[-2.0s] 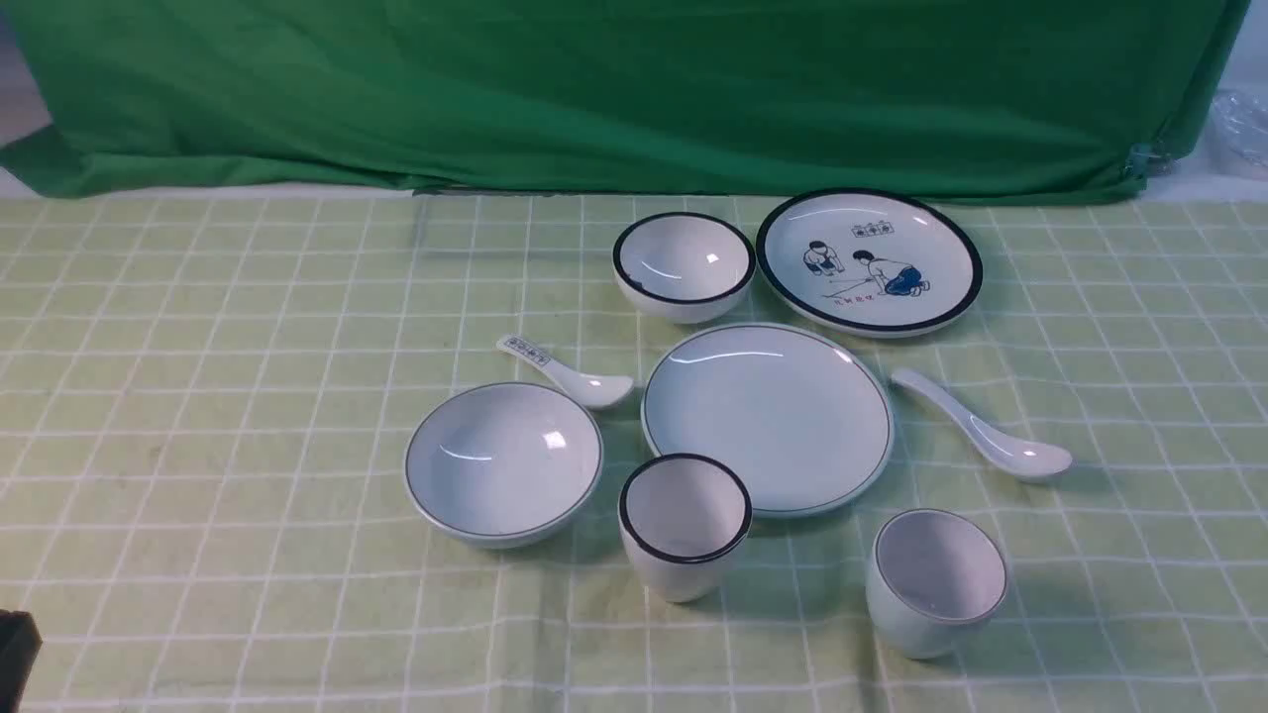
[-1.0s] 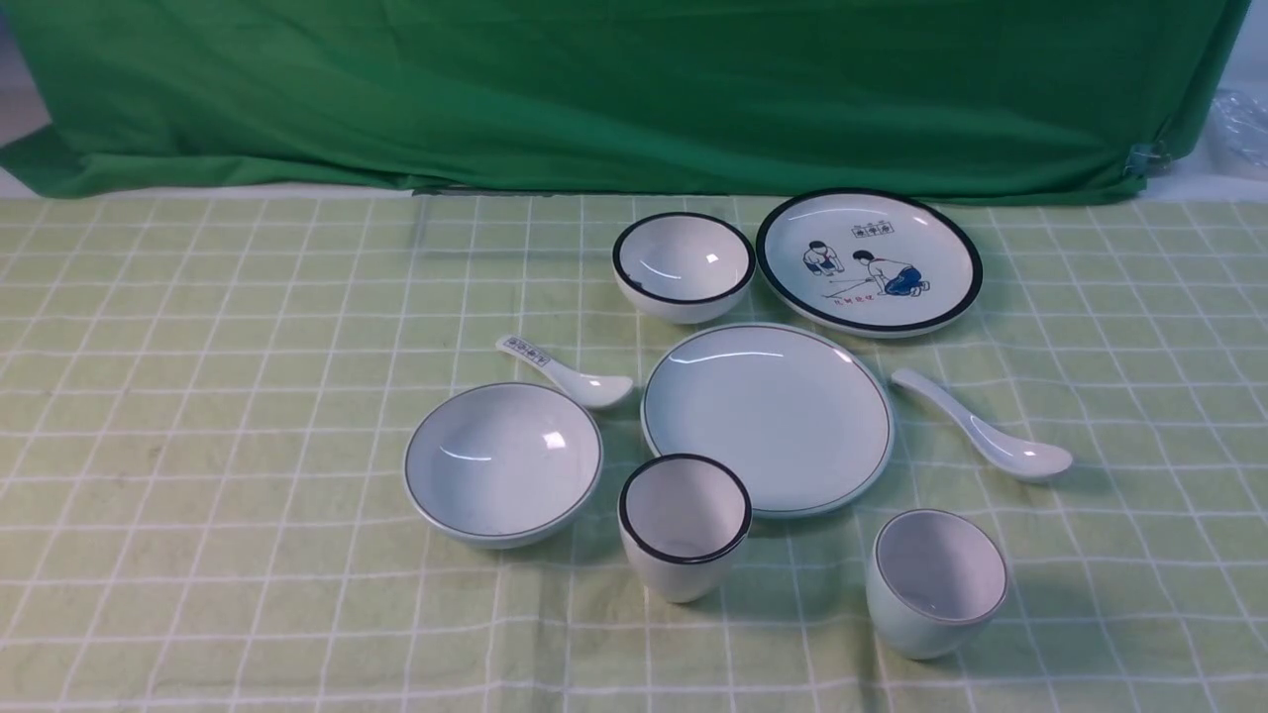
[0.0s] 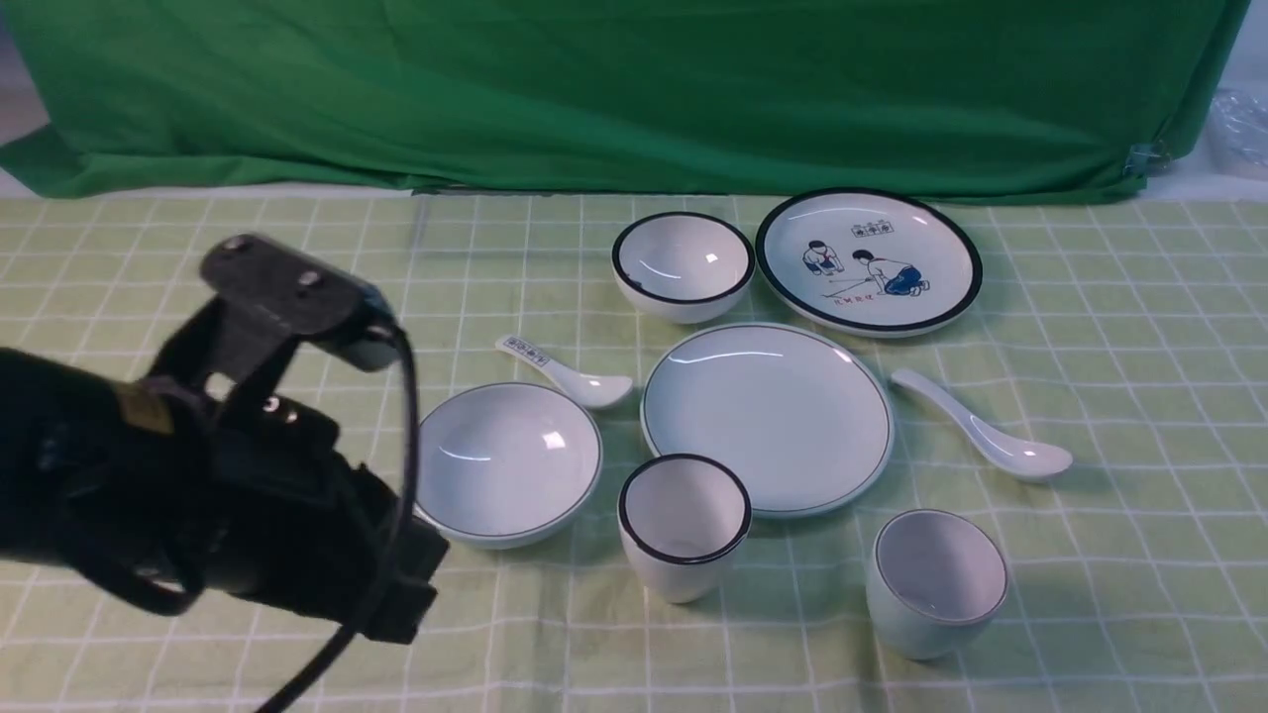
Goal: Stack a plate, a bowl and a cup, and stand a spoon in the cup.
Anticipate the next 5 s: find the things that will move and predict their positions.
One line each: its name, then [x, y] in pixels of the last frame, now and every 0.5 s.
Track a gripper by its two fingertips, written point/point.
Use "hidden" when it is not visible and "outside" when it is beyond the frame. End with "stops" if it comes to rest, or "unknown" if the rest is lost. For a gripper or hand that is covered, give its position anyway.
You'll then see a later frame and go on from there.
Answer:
pale thin-rimmed bowl: [503, 463] [503, 463] [503, 463] [496, 453] [566, 358] [772, 359] [780, 375] [795, 401] stops
robot's left gripper: [429, 554]/[430, 554] [465, 520]/[465, 520] [518, 494]/[536, 530] [530, 528]/[540, 551] [623, 342]/[627, 348] [805, 424]/[807, 430] [813, 443]/[817, 453] [820, 471]/[840, 516] [824, 472]/[841, 511] [820, 430]/[836, 470] [694, 280]/[695, 281]
robot's right gripper: outside outside [1242, 623]/[1247, 621] [1238, 627]/[1246, 622] [1241, 628]/[1252, 622] outside outside outside outside outside [1050, 595]/[1087, 565]

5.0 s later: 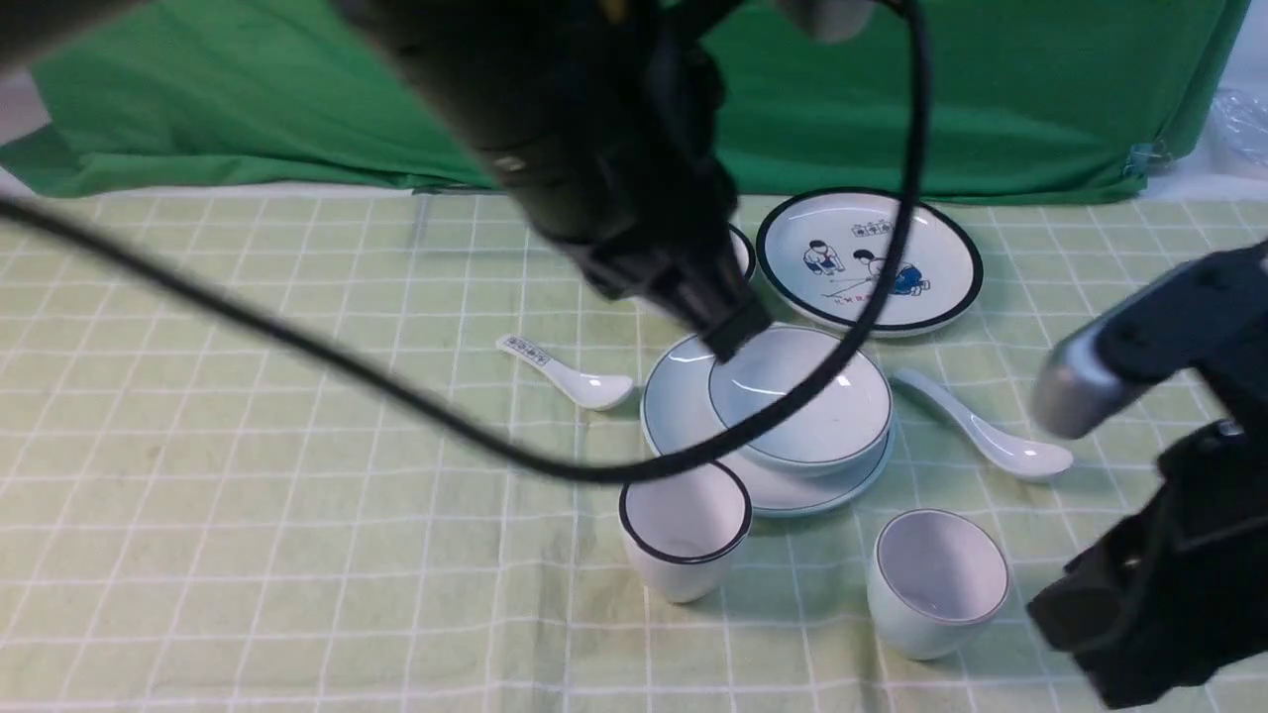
pale thin-rimmed cup: [935, 582] [935, 582] [949, 570] [847, 387] [812, 373] stops
plain white ceramic spoon: [987, 428] [987, 428] [987, 428] [987, 428] [987, 428] [987, 428] [987, 428] [986, 431] [966, 382] [905, 264] [812, 243]
robot's left gripper: [694, 280]/[695, 281] [438, 454]/[438, 454] [432, 464]/[432, 464] [432, 490]/[432, 490] [431, 500]/[431, 500] [425, 519]/[426, 520] [425, 519]/[426, 520] [435, 481]/[435, 481] stops
robot's right gripper: [1050, 595]/[1087, 565] [845, 631]/[896, 583] [879, 601]/[889, 592] [779, 367]/[789, 360] [764, 400]/[777, 391] [756, 352]/[818, 310] [961, 389]/[1005, 370] [914, 417]/[952, 396] [951, 410]/[968, 403] [860, 220]/[885, 213] [776, 198]/[801, 191]

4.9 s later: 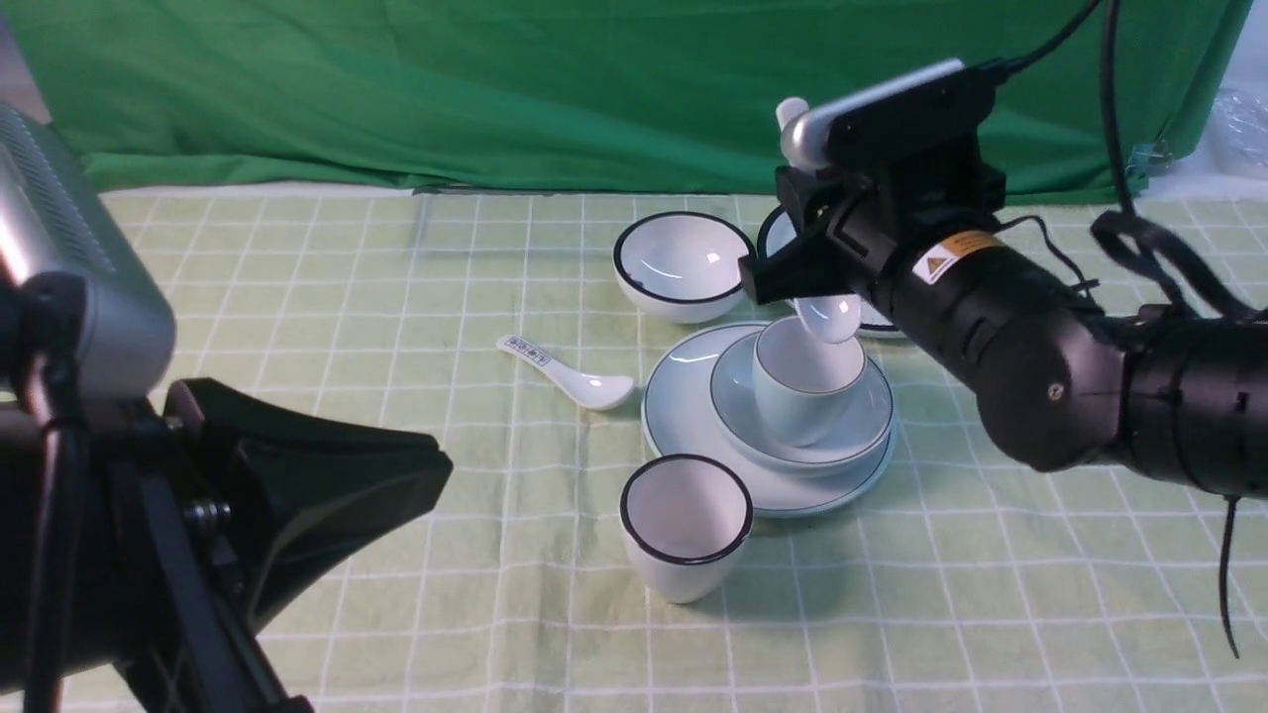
plain white ceramic spoon: [816, 228] [796, 303] [789, 321] stops
robot's left gripper: [430, 471]/[431, 472] [432, 473]/[432, 473] [432, 473]/[432, 473] [351, 405]/[351, 405] [345, 600]/[345, 600] outside outside outside [345, 699]/[345, 699] [10, 601]/[10, 601] [23, 631]/[24, 631]
robot's right gripper: [790, 179]/[815, 170] [772, 255]/[795, 249] [756, 288]/[797, 276] [858, 249]/[909, 229] [1103, 513]/[1110, 509] [1247, 478]/[1253, 475] outside outside outside outside outside

